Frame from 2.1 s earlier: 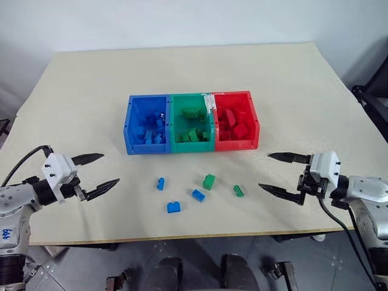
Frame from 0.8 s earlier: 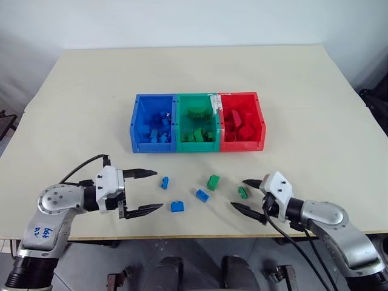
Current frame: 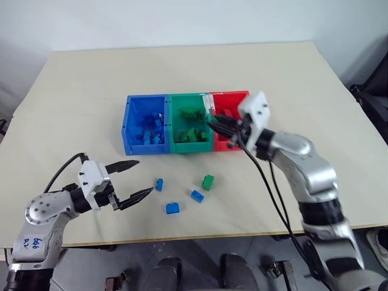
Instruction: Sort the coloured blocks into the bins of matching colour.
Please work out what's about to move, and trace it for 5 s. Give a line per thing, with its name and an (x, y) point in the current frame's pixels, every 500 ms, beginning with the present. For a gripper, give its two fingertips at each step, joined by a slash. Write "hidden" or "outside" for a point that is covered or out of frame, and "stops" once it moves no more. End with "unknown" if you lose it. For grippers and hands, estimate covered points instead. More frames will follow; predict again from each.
small green block: (202, 118) (192, 120) (192, 121) (193, 121) (196, 121) hidden hidden hidden hidden hidden hidden
large green block: (208, 182) (208, 183) (208, 182) (209, 182) (213, 181) (206, 156) (198, 128) (196, 122) stops
oblong blue block: (197, 196) (198, 196) (198, 196) (198, 196) (201, 196) (200, 197) (200, 197) (200, 196) (197, 196) (200, 193) (186, 166)
left gripper: (140, 161)/(154, 187) (130, 164)/(147, 188) (149, 164)/(159, 192) (149, 165)/(158, 193) (138, 176)/(149, 205) (135, 172)/(148, 199) (132, 167)/(147, 192) (151, 165)/(161, 193) (150, 168)/(158, 197) (130, 183)/(140, 211) (124, 176)/(139, 201)
right gripper: (213, 116)/(207, 122) (201, 97)/(182, 116) (277, 162)/(266, 188) (233, 162)/(225, 188) (210, 171)/(204, 187) (212, 148)/(202, 165) (212, 118)/(200, 140) (259, 157)/(249, 183) (241, 174)/(233, 201) (204, 183)/(198, 204) (192, 165)/(189, 173)

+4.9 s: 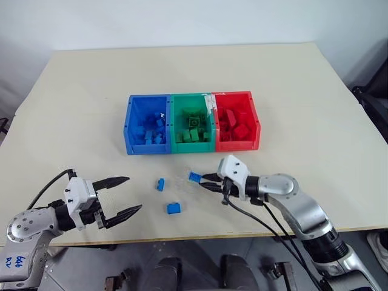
oblong blue block: (195, 177) (149, 122) (144, 130) (146, 129) (150, 128) (152, 128) (153, 128) (154, 127) hidden (145, 129) (149, 128)
wide blue block: (173, 208) (169, 209) (169, 210) (171, 209) (173, 208) (174, 208) (179, 198) (167, 148) (153, 119) (154, 123) (158, 122)
left gripper: (130, 178)/(142, 205) (101, 167)/(125, 184) (105, 169)/(127, 187) (117, 175)/(128, 201) (157, 190)/(159, 220) (168, 195)/(172, 219) (177, 191)/(179, 205) (163, 143)/(169, 152) (128, 121)/(141, 135) (93, 149)/(113, 172) (112, 169)/(132, 190)
right gripper: (201, 176)/(198, 183) (157, 123)/(155, 130) (179, 119)/(167, 141) (244, 174)/(242, 205) (256, 189)/(259, 225) (250, 182)/(252, 220) (251, 167)/(246, 202) (255, 146)/(241, 178) (251, 139)/(237, 171) (240, 146)/(234, 179) (238, 156)/(236, 190)

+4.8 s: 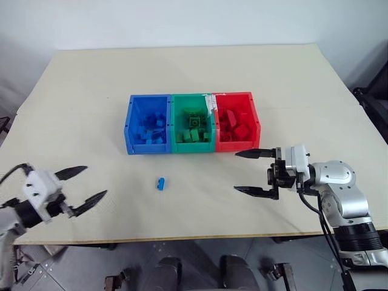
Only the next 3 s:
narrow blue block: (161, 184) (159, 184) (160, 183) (156, 156) (153, 127) (149, 120) (148, 124)
left gripper: (88, 167)/(108, 190) (149, 173)/(169, 189) (155, 177)/(170, 186) (152, 156)/(161, 162) (148, 124)/(160, 131) (126, 127)/(145, 142) (112, 150)/(130, 172)
right gripper: (235, 154)/(233, 187) (242, 159)/(240, 193) (241, 163)/(238, 196) (250, 148)/(239, 178) (258, 139)/(241, 166) (257, 140)/(242, 168) (256, 147)/(246, 176)

